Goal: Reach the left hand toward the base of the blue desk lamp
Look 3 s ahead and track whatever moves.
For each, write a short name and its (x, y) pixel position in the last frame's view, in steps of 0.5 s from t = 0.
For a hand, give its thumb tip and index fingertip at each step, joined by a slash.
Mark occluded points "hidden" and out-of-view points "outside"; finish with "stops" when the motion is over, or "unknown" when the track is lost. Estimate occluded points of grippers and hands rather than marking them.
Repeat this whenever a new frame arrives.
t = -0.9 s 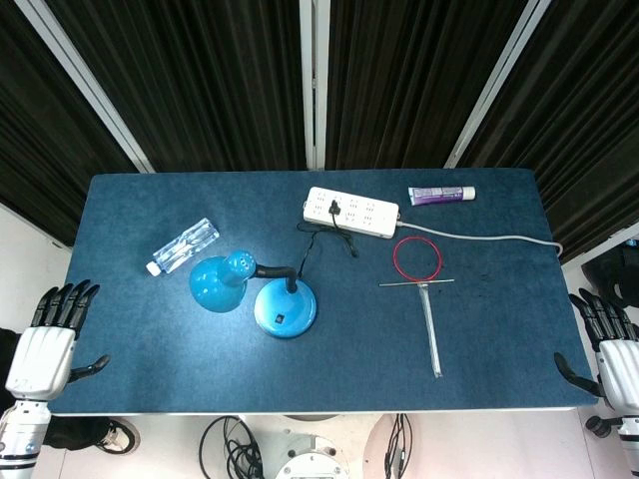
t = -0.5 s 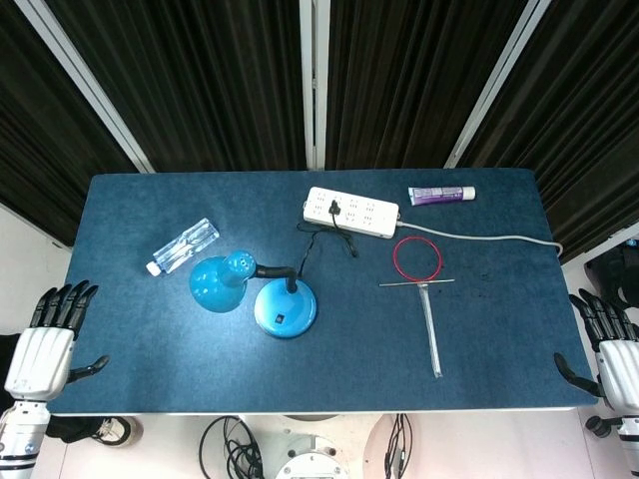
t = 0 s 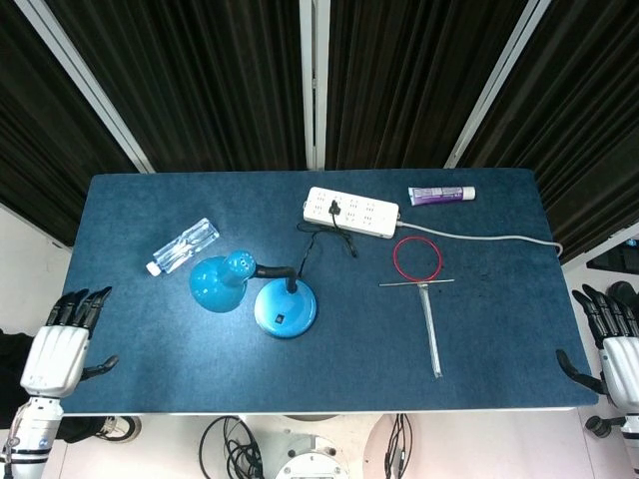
left robot hand: (117, 357)/(110, 288) (157, 361)/(166, 313) (215, 360)/(231, 316) (245, 362)/(268, 320) (254, 360)/(278, 318) stops
right robot hand: (559, 351)/(573, 291) (565, 353)/(581, 293) (571, 352)/(588, 292) (578, 349)/(597, 290) stops

